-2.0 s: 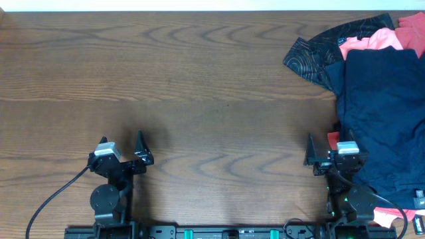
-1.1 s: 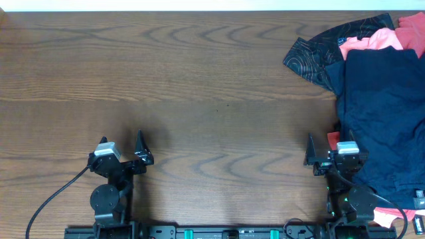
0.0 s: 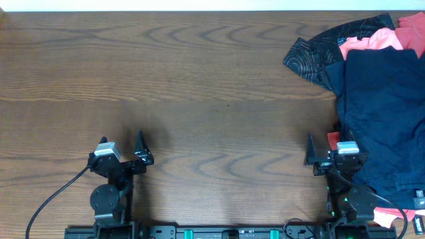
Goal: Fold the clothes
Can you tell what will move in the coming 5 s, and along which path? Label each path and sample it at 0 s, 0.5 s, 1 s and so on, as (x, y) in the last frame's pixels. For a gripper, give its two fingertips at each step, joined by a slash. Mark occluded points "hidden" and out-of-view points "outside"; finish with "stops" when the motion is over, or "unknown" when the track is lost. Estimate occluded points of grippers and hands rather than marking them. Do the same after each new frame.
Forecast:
navy blue shorts: (384, 125) (384, 125) (384, 125) (384, 125) (384, 125) (384, 125) (384, 125) (385, 122) (361, 120) (355, 119) (355, 119)
navy blue shorts: (385, 129) (385, 129) (385, 129) (385, 129) (385, 129) (385, 129) (385, 129) (386, 127) (362, 126) (355, 126) (355, 126)
black line-patterned garment: (332, 50) (332, 50) (332, 50) (332, 50) (332, 50) (332, 50) (332, 50) (332, 50) (318, 39) (315, 36) (315, 36)
light pink garment: (372, 49) (372, 49) (372, 49) (372, 49) (372, 49) (372, 49) (372, 49) (371, 48) (356, 48) (353, 48) (353, 48)
coral red garment: (386, 118) (386, 118) (386, 118) (386, 118) (386, 118) (386, 118) (386, 118) (385, 117) (368, 114) (364, 113) (364, 113)
robot's left gripper: (107, 138)/(140, 132) (107, 138)/(140, 132) (107, 138)/(140, 132) (108, 139)/(140, 133) (108, 130)/(141, 122) (112, 133)/(144, 123) stops
robot's right gripper: (310, 134)/(348, 131) (310, 134)/(348, 131) (310, 134)/(348, 131) (311, 134)/(349, 132) (315, 118)/(353, 117) (322, 91)/(357, 92) (341, 106)/(354, 109) (357, 99)/(357, 99) (309, 81)/(309, 81) (297, 106)/(310, 106) (283, 166)/(299, 166)

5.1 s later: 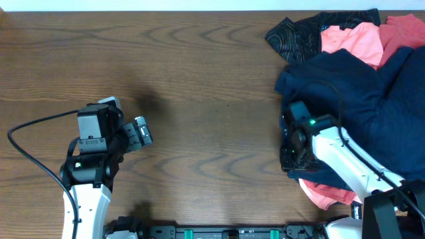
navy blue shorts: (355, 119) (355, 119) (349, 93) (300, 105) (284, 107) (268, 106) (253, 104) (174, 94) (151, 93) (149, 98) (146, 101)
robot's left gripper: (113, 134)/(145, 124) (113, 134)/(145, 124) (113, 134)/(145, 124) (113, 134)/(145, 124) (127, 128)/(154, 112) (171, 115)/(196, 106) (179, 122)/(180, 122) (89, 101)/(111, 81) (122, 163)/(145, 140) (138, 168)/(138, 168) (123, 180)/(124, 180)
robot's right gripper: (288, 169)/(299, 169) (313, 150)/(313, 150) (298, 62)/(298, 62) (189, 102)/(189, 102) (216, 92)/(249, 84) (301, 91)/(340, 98) (317, 94)/(356, 104) (321, 91)/(360, 102) (320, 91)/(359, 101) (297, 97)/(308, 97) (282, 102)/(293, 102)

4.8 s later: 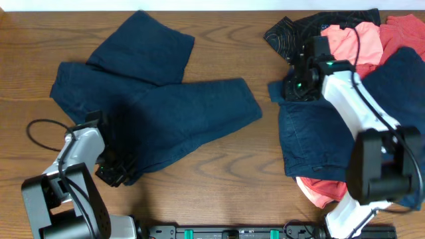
navy blue shorts: (147, 100) (145, 102) (145, 102) (145, 102) (145, 102) (150, 102) (173, 99) (197, 96) (202, 96) stops
navy blue shorts: (353, 126) (363, 130) (393, 147) stops
black line-patterned garment: (315, 36) (315, 37) (355, 73) stops
light pink garment: (353, 48) (354, 49) (389, 72) (395, 73) stops
coral red garment: (364, 113) (366, 114) (405, 134) stops
robot's left gripper: (129, 179)/(129, 178) (121, 180)/(122, 179) (121, 180)/(122, 179) (121, 179)/(122, 179) (121, 179)/(122, 179) (121, 179)/(122, 179) (126, 173)/(126, 172) (147, 177)/(160, 162) (158, 172)/(173, 151) (172, 180)/(181, 156) (176, 172)/(177, 172)
robot's right gripper: (282, 94)/(292, 94) (310, 106)/(324, 107) (385, 128)/(400, 141) (327, 110)/(349, 124) (257, 128)/(278, 133) (233, 126)/(253, 132) (255, 125)/(255, 125) (304, 116)/(304, 116) (301, 119)/(301, 119) (302, 120)/(302, 120) (306, 124)/(306, 124)

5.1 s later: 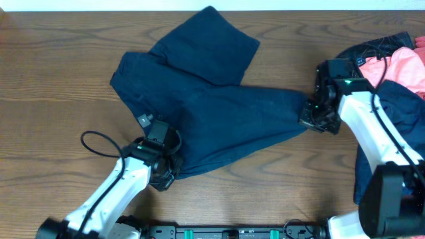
navy blue shorts: (203, 97) (216, 98) (236, 110) (218, 112) (207, 115) (205, 114) (205, 114) (213, 113) (226, 112) (232, 112) (233, 112)
robot's left gripper: (174, 174)/(174, 174) (160, 151)/(160, 151) (146, 138)/(147, 137) (134, 120)/(134, 120) (125, 124)/(127, 120) (107, 137)/(121, 117) (112, 147)/(133, 122) (114, 150)/(137, 130) (136, 135)/(158, 118) (140, 135)/(159, 118) (158, 130)/(173, 119)
robot's right gripper: (310, 126)/(310, 126) (338, 115)/(338, 115) (330, 74)/(330, 74) (289, 62)/(289, 62) (270, 64)/(279, 65) (273, 77)/(283, 78) (274, 102)/(282, 103) (292, 112)/(297, 112) (302, 107)/(315, 109) (305, 103)/(321, 106) (305, 106)/(321, 108)

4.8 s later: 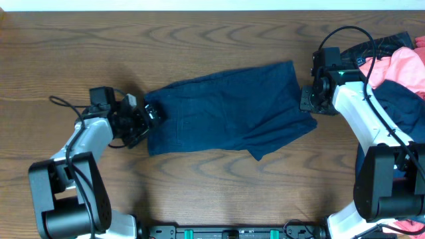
navy blue shorts: (232, 112) (234, 112) (222, 119) (204, 117) (197, 120) (200, 117) (208, 110) (222, 104) (231, 106) (235, 105) (236, 105)
robot's left gripper: (147, 134)/(167, 118) (167, 134)/(167, 133) (154, 128)/(155, 127) (149, 113)/(150, 113) (156, 102)/(156, 102) (156, 101)/(156, 100) (173, 90)/(174, 90) (227, 87)/(228, 87) (241, 94)/(247, 93) (189, 74)/(206, 66) (186, 97)/(206, 89)
robot's right gripper: (305, 105)/(321, 107) (297, 106)/(306, 107) (267, 108)/(267, 108) (208, 133)/(208, 133) (178, 144)/(181, 142) (245, 115)/(250, 113) (259, 127)/(263, 126) (252, 135)/(255, 134) (259, 143)/(265, 141) (288, 99)/(300, 100) (277, 106)/(289, 106)

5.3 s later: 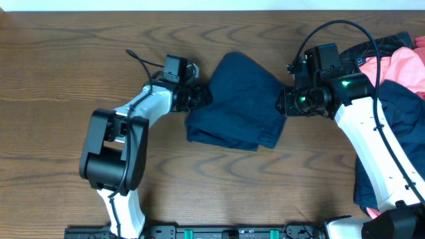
navy blue shorts: (237, 105) (210, 92) (157, 96) (104, 100) (71, 102) stops
robot's left gripper: (204, 101)/(212, 99) (172, 84)/(172, 83) (51, 101)/(51, 101) (35, 127)/(42, 98) (97, 103)/(122, 85) (145, 147)/(177, 144) (133, 140)/(168, 137) (111, 163)/(149, 160) stops
robot's right gripper: (277, 106)/(289, 106) (278, 108)/(290, 108) (278, 107)/(291, 107) (272, 105)/(298, 105) (278, 92)/(310, 93) (300, 115)/(332, 125) (309, 114)/(344, 121) (316, 142)/(353, 146) (313, 163)/(349, 168) (312, 145)/(349, 144) (308, 130)/(345, 127)

